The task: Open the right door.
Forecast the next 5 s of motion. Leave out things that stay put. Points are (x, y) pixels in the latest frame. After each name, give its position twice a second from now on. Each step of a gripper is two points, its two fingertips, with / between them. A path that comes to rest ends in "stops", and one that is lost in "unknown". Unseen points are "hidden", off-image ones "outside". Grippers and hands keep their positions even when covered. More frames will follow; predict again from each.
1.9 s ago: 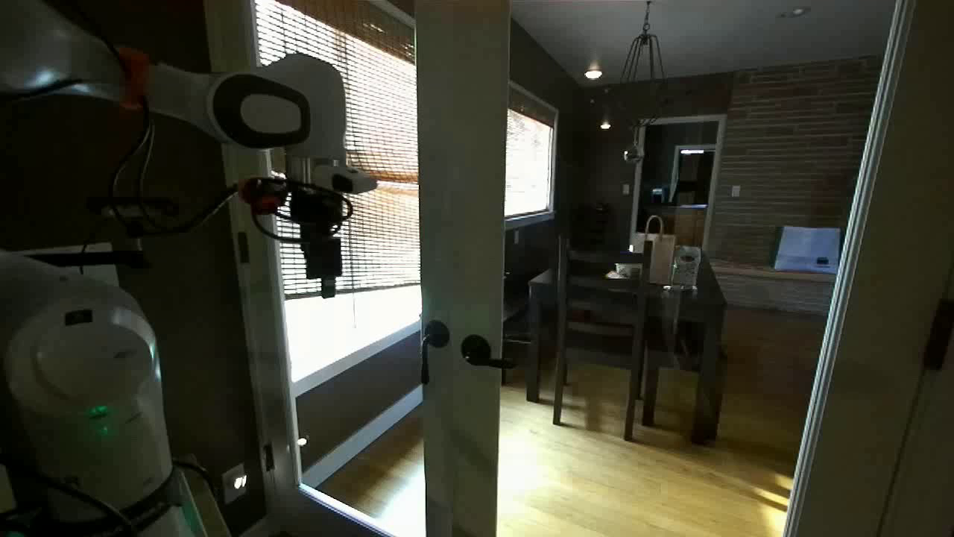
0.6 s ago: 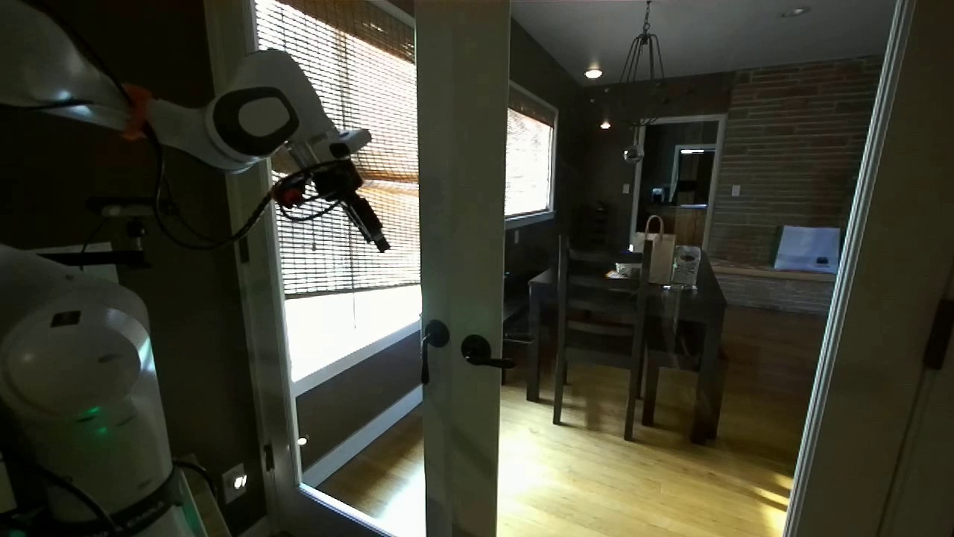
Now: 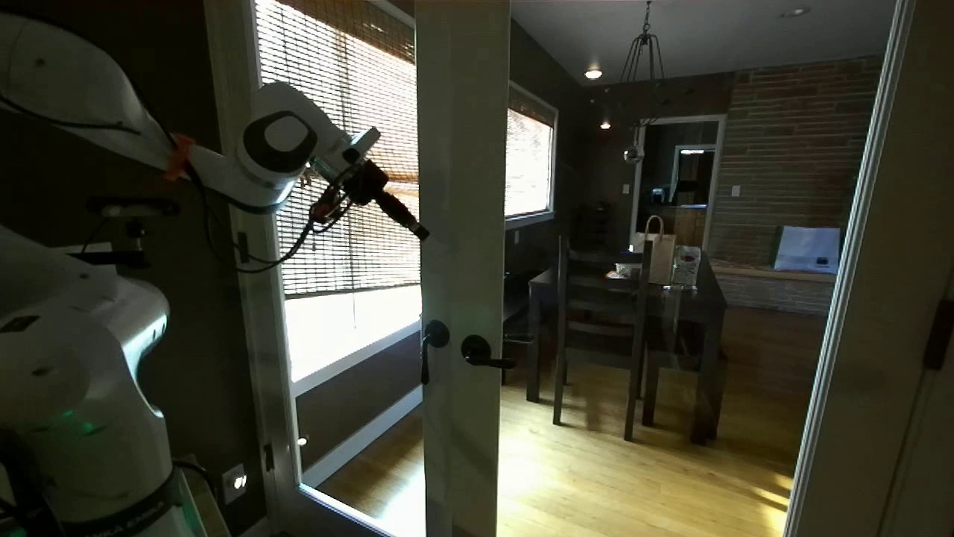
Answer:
gripper: (426, 236)/(420, 230) (436, 236)/(430, 232) (449, 234)/(442, 231) (461, 237)/(452, 235) (465, 238)/(455, 236) (464, 239)/(456, 238) (461, 242)/(453, 243) (454, 246)/(448, 248) (446, 244)/(443, 250) (435, 240)/(436, 249) (420, 234)/(427, 244)

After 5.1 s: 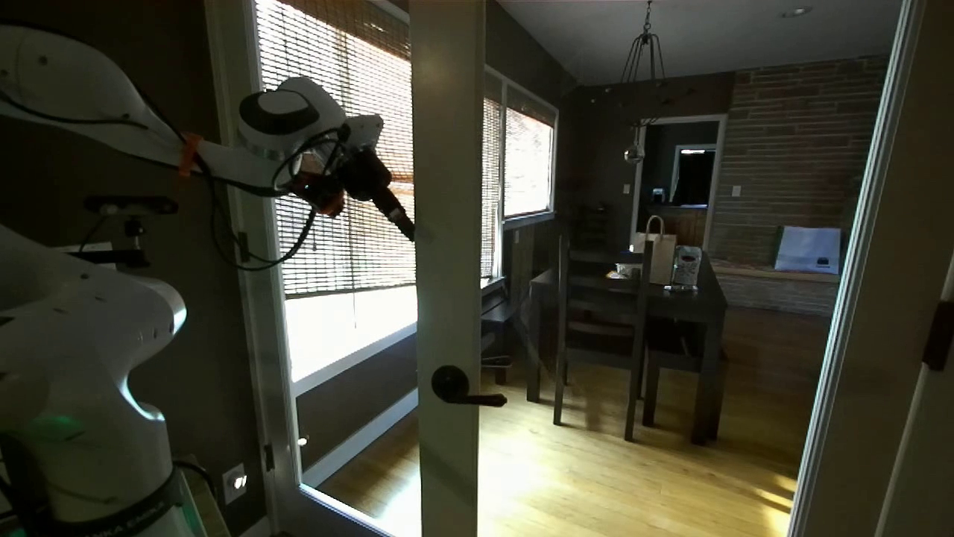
white-framed glass door: (666, 277) (663, 279) (662, 279) (662, 279) (662, 279) (662, 279) (660, 280) (657, 281) (653, 285) stops
gripper: (410, 230)/(421, 241) (372, 197)/(397, 218) (367, 193)/(391, 211) (382, 214)/(394, 218) (404, 213)/(404, 211) (429, 209)/(423, 208) (443, 208)/(438, 208) (445, 207)/(448, 209) (440, 197)/(451, 203) (445, 183)/(465, 189) (445, 181)/(476, 186)

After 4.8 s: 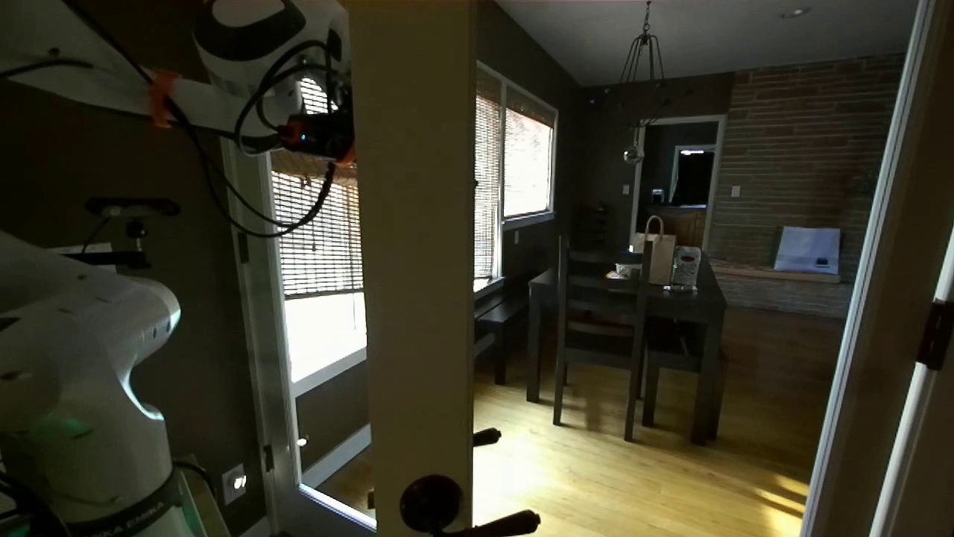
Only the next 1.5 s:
gripper: (446, 180)/(472, 186) (442, 180)/(478, 185) (431, 175)/(478, 183) (420, 210)/(441, 212)

